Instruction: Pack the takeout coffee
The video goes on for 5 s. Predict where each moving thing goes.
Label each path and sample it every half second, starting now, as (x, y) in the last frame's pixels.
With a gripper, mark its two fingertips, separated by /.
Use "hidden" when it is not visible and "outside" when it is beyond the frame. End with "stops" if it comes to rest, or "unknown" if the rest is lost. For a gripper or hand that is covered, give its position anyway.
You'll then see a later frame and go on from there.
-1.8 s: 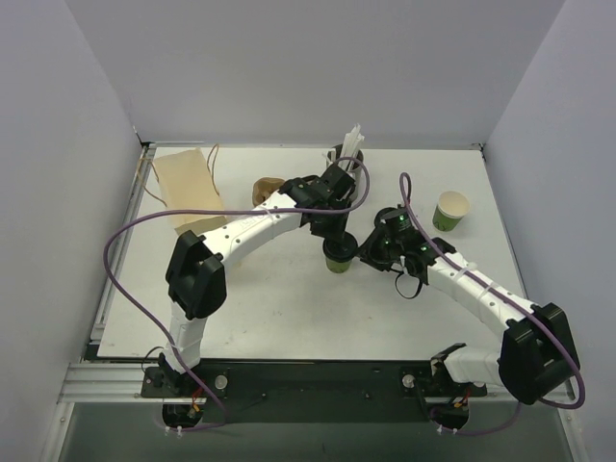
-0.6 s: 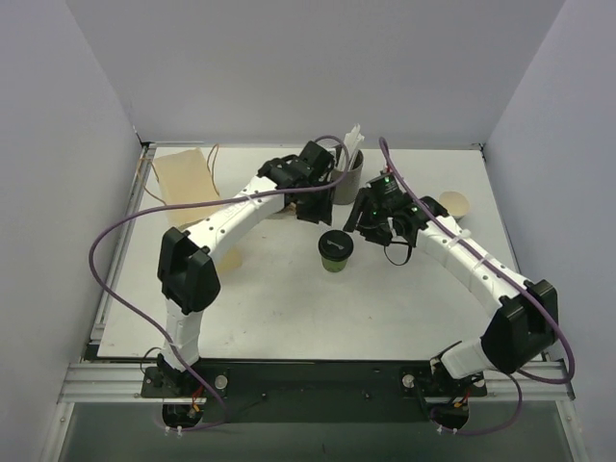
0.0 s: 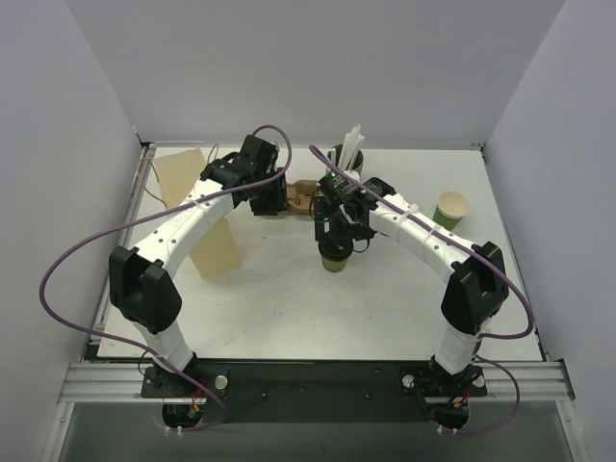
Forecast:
green coffee cup with black lid: (336, 251) (336, 251) (336, 251) (349, 255) (397, 266) (438, 276) (455, 282) stops
robot's left gripper: (275, 213)/(289, 211) (275, 217)/(289, 215) (276, 218)/(290, 216) (277, 219)/(290, 217) (283, 220)/(297, 219) (289, 223)/(303, 222) (289, 223)/(303, 222) (283, 210)/(298, 209) (262, 192)/(274, 191) (244, 195)/(256, 195) (250, 193)/(258, 192)
robot's right gripper: (323, 240)/(352, 238) (320, 244)/(350, 240) (322, 246)/(348, 242) (331, 248)/(356, 247) (384, 257)/(409, 263) (444, 268)/(467, 284) (444, 267)/(472, 288) (450, 243)/(480, 266) (377, 213)/(395, 221) (357, 207)/(372, 214) (351, 208)/(366, 214)

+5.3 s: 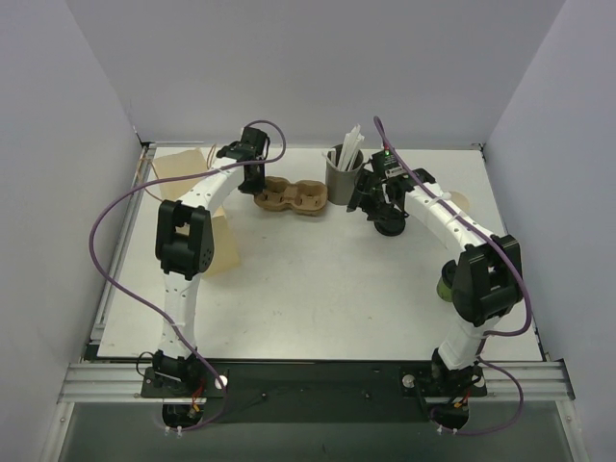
brown pulp cup carrier: (291, 195) (296, 208) (299, 214) (300, 213) (300, 213) (300, 214) (300, 214) (300, 214) (300, 213) (304, 210) (316, 232)
brown pulp cup carrier: (291, 198) (296, 211) (299, 218) stops
robot's left gripper: (254, 193)/(256, 193) (259, 201)/(261, 201) (263, 206)/(264, 206) (264, 204)/(266, 204) (265, 204)/(266, 204) (265, 206)/(266, 206) (265, 207)/(266, 207) (265, 207)/(266, 207) (263, 208)/(265, 208) (263, 203)/(265, 203) (286, 226)/(287, 226)
robot's right gripper: (349, 210)/(364, 216) (344, 214)/(359, 219) (331, 222)/(345, 226) (330, 219)/(342, 223) (328, 224)/(340, 226) (331, 224)/(338, 225) (334, 224)/(337, 225) (333, 225)/(336, 225) (334, 221)/(334, 221) (335, 217)/(336, 217) (363, 241)/(364, 241)

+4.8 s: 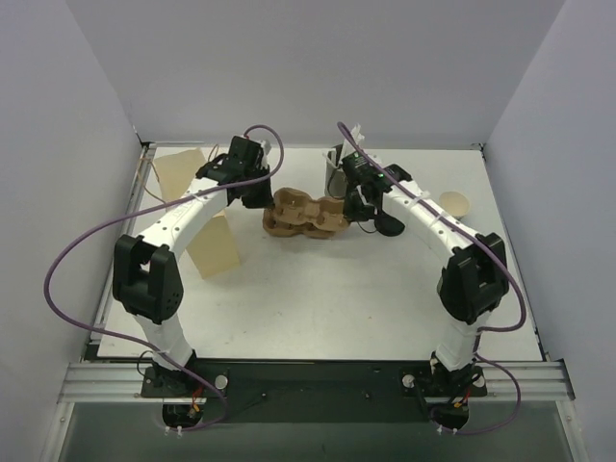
brown pulp cup carrier: (310, 210) (328, 276) (332, 287) (331, 284) (332, 283) (334, 282) (334, 282) (338, 279) (349, 271) (357, 267) (357, 270)
brown pulp cup carrier: (300, 219) (300, 219) (300, 219) (300, 219) (300, 219) (300, 219) (300, 219) (300, 219) (300, 210) (294, 195) (289, 186)
robot's left gripper: (273, 206)/(274, 206) (293, 272)/(295, 272) (284, 266)/(302, 267) (266, 240)/(285, 238) (272, 232)/(291, 231) (275, 231)/(294, 230) (279, 231)/(298, 230) (288, 223)/(306, 223) (293, 211)/(307, 210) (277, 183)/(297, 180) (284, 172)/(310, 171)
robot's right gripper: (348, 219)/(349, 219) (374, 274)/(378, 274) (344, 266)/(361, 270) (318, 284)/(335, 288) (317, 280)/(335, 284) (324, 282)/(344, 286) (326, 279)/(345, 283) (332, 284)/(343, 287) (343, 269)/(354, 271) (349, 266)/(361, 268) (349, 268)/(360, 269)

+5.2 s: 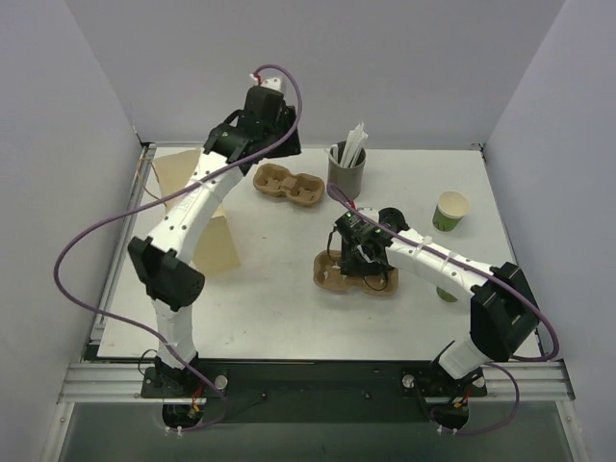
brown pulp cup carrier: (356, 272) (353, 272) (349, 274) (348, 275) (348, 275) (348, 275) (348, 275) (348, 244) (339, 200) (300, 187) (297, 201)
brown paper bag: (197, 212) (197, 212) (197, 212) (197, 212) (193, 216) (194, 216) (195, 219) (204, 206) (251, 219) (273, 226) (285, 229)
robot's left gripper: (280, 147)/(299, 145) (173, 157)/(191, 148) (166, 184)/(182, 177) (156, 202)/(170, 198) (153, 198)/(169, 193) (152, 189)/(168, 185) (153, 195)/(162, 193) (182, 176)/(182, 176) (232, 193)/(232, 193) (258, 200)/(258, 200) (273, 200)/(273, 200)
robot's right gripper: (349, 272)/(360, 273) (346, 274)/(356, 274) (341, 275)/(351, 275) (341, 277)/(351, 277) (340, 277)/(350, 277) (340, 276)/(350, 276) (341, 276)/(351, 276) (342, 253)/(353, 253) (343, 191)/(353, 189) (305, 179)/(309, 174) (294, 204)/(295, 203)

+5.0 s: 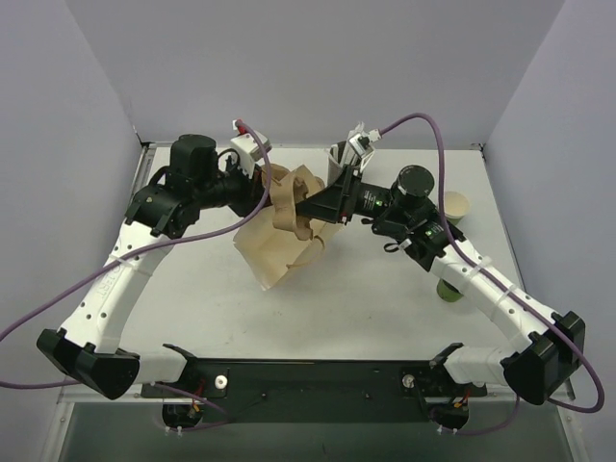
brown pulp cup carrier: (296, 202) (311, 239) (312, 258) (313, 256) (313, 266) stops
brown paper bag: (286, 229) (299, 231) (304, 242) (309, 255) (310, 259) (308, 262) (306, 260) (307, 259) (307, 257) (308, 254) (311, 249)
robot's left gripper: (274, 200)/(274, 200) (286, 206)/(286, 206) (299, 219)/(299, 219) (301, 222)/(301, 222) (306, 230)/(306, 230) (292, 217)/(292, 217) (290, 214)/(290, 214) (293, 214)/(293, 214) stops
robot's right gripper: (296, 207)/(297, 206) (309, 239)/(314, 236) (306, 253)/(313, 246) (307, 246)/(314, 238) (313, 261)/(321, 255) (312, 266)/(320, 260) (311, 267)/(318, 262) (311, 267)/(319, 262) (311, 266)/(320, 260) (310, 269)/(328, 256) (312, 269)/(334, 254)

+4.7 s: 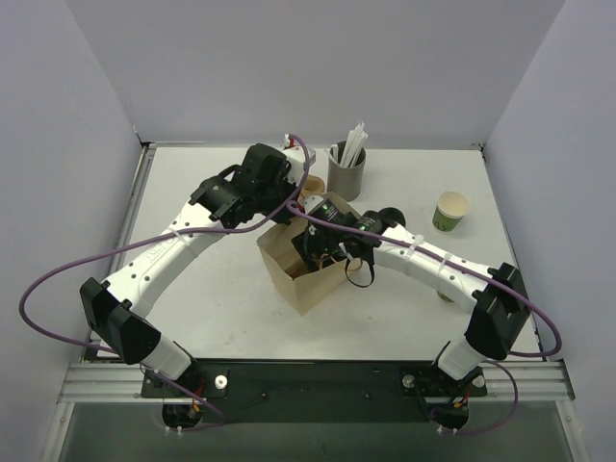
brown pulp cup carrier: (311, 267) (315, 263) (325, 263) (327, 263) (327, 263) (326, 262) (325, 259) (331, 246) (315, 243) (333, 240) (350, 247)
brown paper bag: (309, 253) (313, 246) (319, 256) (321, 255) (323, 252) (321, 252) (320, 250) (326, 236) (313, 232) (326, 230) (341, 235)
robot's left gripper: (296, 213)/(296, 213) (299, 207)/(299, 207) (303, 219)/(303, 219) (302, 221)/(302, 221) (300, 222)/(300, 222) (300, 220)/(300, 220) (285, 215)/(285, 215) (278, 211)/(278, 211) (288, 203)/(288, 203) (296, 190)/(296, 190) (294, 229)/(294, 229)
robot's right gripper: (310, 269)/(330, 255) (313, 266)/(337, 251) (313, 236)/(340, 227) (325, 209)/(354, 208) (362, 204)/(390, 210) (340, 241)/(365, 243) (350, 230)/(350, 230) (351, 219)/(351, 219) (337, 220)/(350, 222) (324, 196)/(351, 199) (340, 207)/(369, 212)

